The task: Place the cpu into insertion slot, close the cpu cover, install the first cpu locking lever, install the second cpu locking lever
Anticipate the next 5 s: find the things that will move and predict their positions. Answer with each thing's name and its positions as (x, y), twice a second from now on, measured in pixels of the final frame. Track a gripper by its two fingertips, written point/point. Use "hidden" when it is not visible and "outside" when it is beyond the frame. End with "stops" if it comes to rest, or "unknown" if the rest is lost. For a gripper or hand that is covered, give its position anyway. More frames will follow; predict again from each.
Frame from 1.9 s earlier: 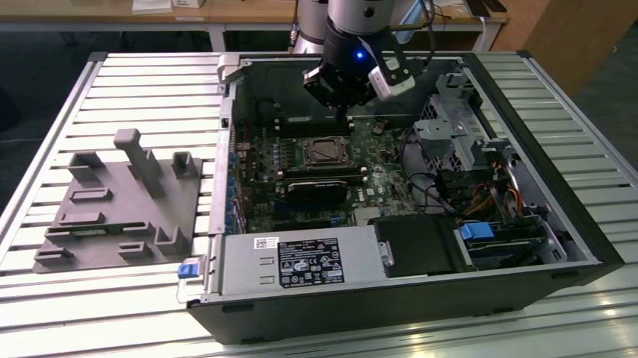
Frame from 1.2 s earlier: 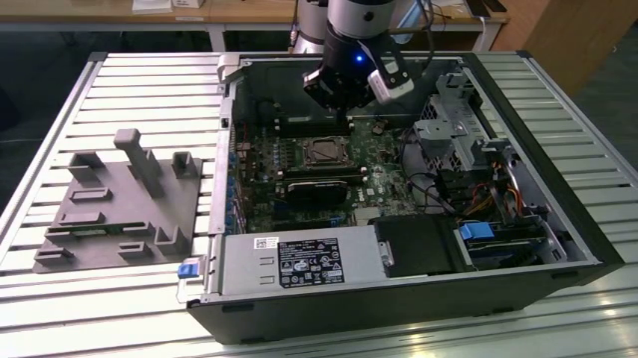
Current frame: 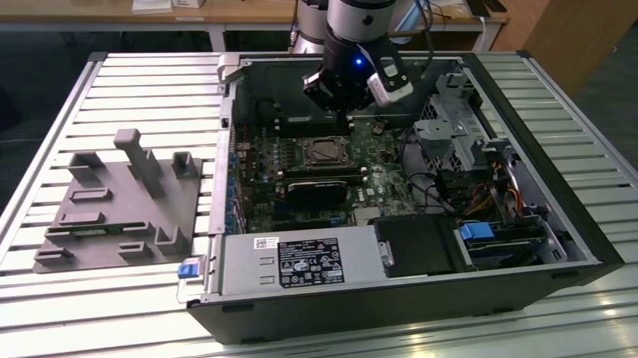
gripper: (338, 131)/(337, 131) (338, 131)/(337, 131) (338, 133)/(337, 133) (337, 136)/(337, 136) (337, 139)/(337, 139) (337, 142)/(337, 142) (337, 145)/(337, 145) (337, 146)/(337, 146) (337, 148)/(336, 148) (337, 152)/(337, 152) (337, 154)/(337, 154)

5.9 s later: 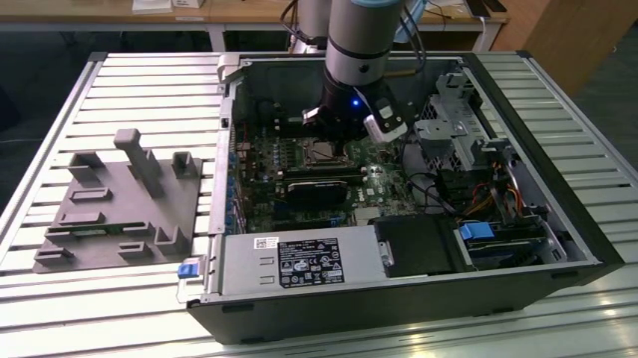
metal cpu locking lever: (336, 157) (335, 157) (333, 158) (330, 158) (328, 160) (327, 162) stops
gripper: (336, 158)/(336, 158) (334, 160)/(334, 160) (330, 162)/(329, 162) (323, 163)/(323, 163) (321, 166)/(320, 166) (319, 168)/(318, 168) (316, 169)/(316, 169) (313, 170)/(313, 170) stops

